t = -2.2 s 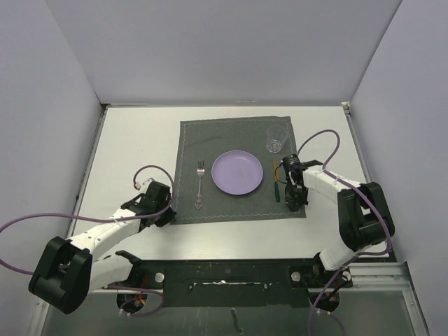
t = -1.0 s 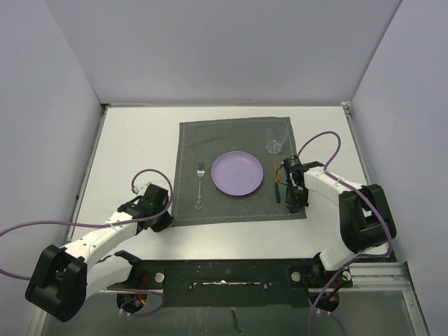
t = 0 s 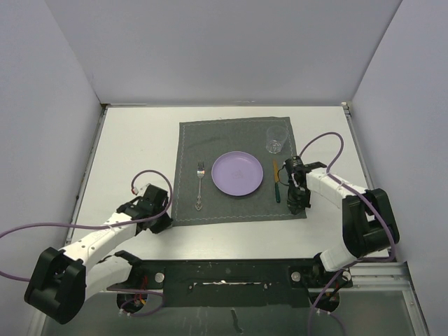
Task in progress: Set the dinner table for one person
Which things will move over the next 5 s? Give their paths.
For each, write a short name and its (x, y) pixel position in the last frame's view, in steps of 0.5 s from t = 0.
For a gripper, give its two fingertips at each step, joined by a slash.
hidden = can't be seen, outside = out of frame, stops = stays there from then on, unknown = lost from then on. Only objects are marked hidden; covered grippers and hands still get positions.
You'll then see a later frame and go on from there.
robot's left gripper: (170, 226)/(171, 225) (168, 219)/(169, 219) (168, 188)/(169, 188) (178, 144)/(179, 144) (192, 126)/(193, 125) (192, 127)/(192, 127) (191, 132)/(192, 132) (192, 131)/(192, 130) stops

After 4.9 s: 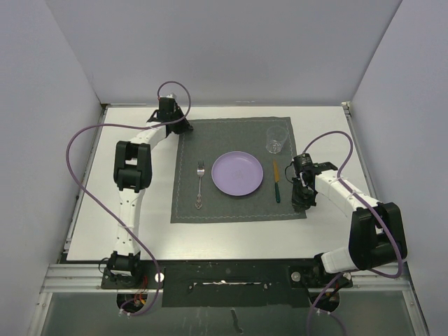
robot's left gripper: (191, 128)/(192, 127) (191, 127)/(192, 126) (191, 126)/(192, 125) (181, 111)/(182, 110) (137, 107)/(158, 102) (128, 175)/(151, 167) (128, 182)/(154, 179) (130, 179)/(156, 180) (134, 180)/(158, 181) (134, 178)/(157, 179) (133, 173)/(156, 173)
robot's right gripper: (296, 210)/(298, 210) (297, 210)/(298, 210) (297, 210)/(298, 210) (297, 209)/(298, 209) (299, 193)/(303, 193) (300, 162)/(328, 166) (310, 171)/(336, 169) (315, 170)/(342, 171) (308, 173)/(334, 172) (292, 178)/(315, 174) (290, 177)/(313, 172)

